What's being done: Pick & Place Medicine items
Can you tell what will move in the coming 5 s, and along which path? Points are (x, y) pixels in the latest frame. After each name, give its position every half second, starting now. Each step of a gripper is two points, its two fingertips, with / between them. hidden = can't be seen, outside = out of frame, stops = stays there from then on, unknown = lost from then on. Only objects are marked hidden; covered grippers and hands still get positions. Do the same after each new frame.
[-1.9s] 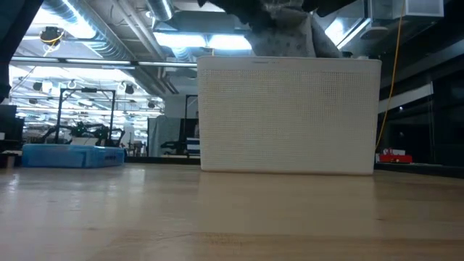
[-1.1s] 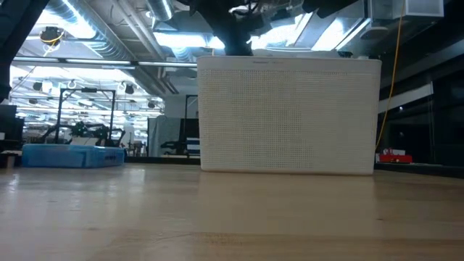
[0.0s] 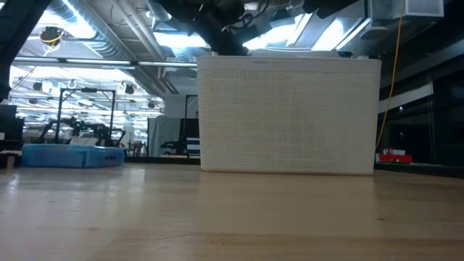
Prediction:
left gripper: (249, 74)/(255, 70) (224, 83)/(231, 80) (226, 62)/(232, 59) (225, 74)/(232, 71) (224, 104)/(232, 102) (236, 63)/(244, 61) outside outside outside outside outside

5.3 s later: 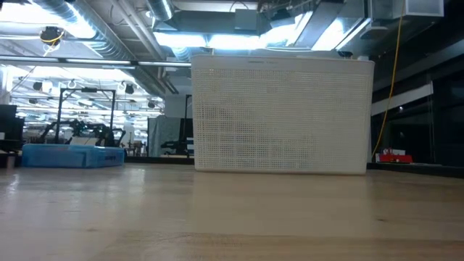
left gripper: outside outside outside outside (50, 34)/(47, 22) (62, 42)/(58, 31) (74, 51)/(69, 40) (103, 59)/(103, 54) (124, 72)/(124, 69) (127, 86)/(128, 83) (128, 87)/(128, 85)
right gripper: outside outside outside (434, 56)/(437, 67) (417, 71)/(420, 81) (408, 63)/(411, 73) (399, 55)/(402, 65) (376, 53)/(378, 60) (368, 66)/(369, 70) (368, 78)/(368, 81) (368, 75)/(369, 81)

